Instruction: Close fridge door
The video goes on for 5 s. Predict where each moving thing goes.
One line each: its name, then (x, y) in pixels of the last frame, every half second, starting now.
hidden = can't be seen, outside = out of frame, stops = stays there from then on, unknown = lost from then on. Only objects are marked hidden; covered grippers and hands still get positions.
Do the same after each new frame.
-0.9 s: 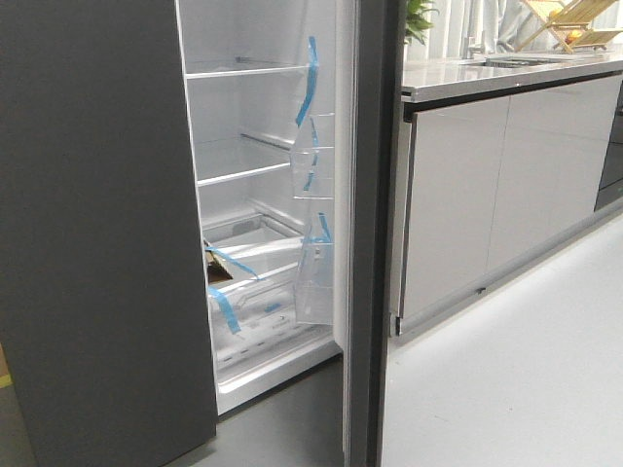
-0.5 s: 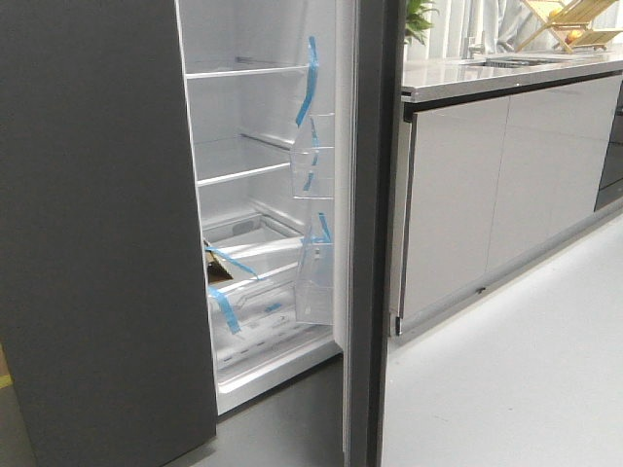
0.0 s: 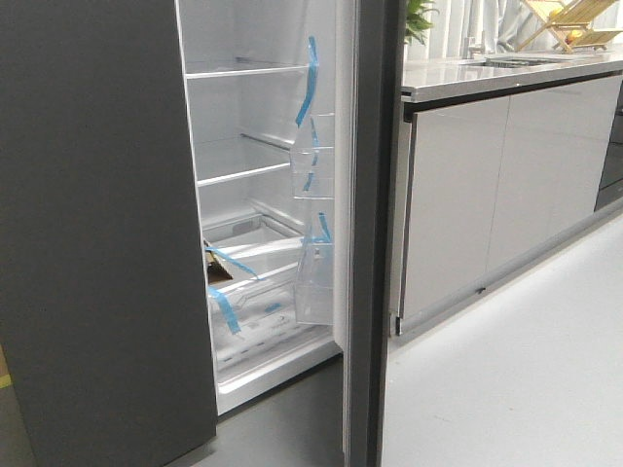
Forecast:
dark gray fridge door: (360, 224) (364, 226) (371, 228) (382, 230) (398, 232) (413, 235) (433, 238) (437, 241) stops

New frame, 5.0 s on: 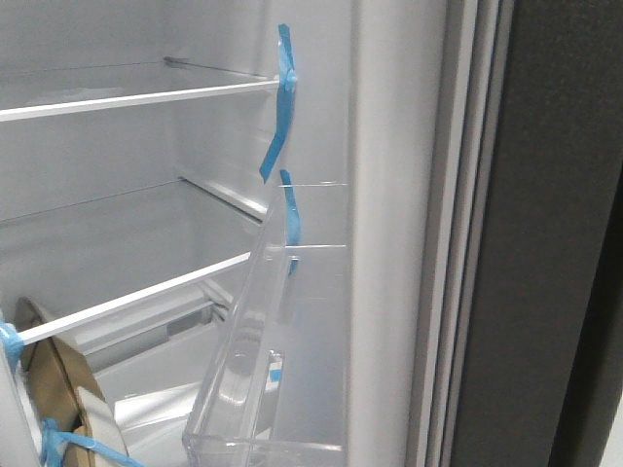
dark gray fridge door: (438, 241) (438, 241) (438, 241) (435, 241) (345, 236) (222, 230) (211, 231) stops

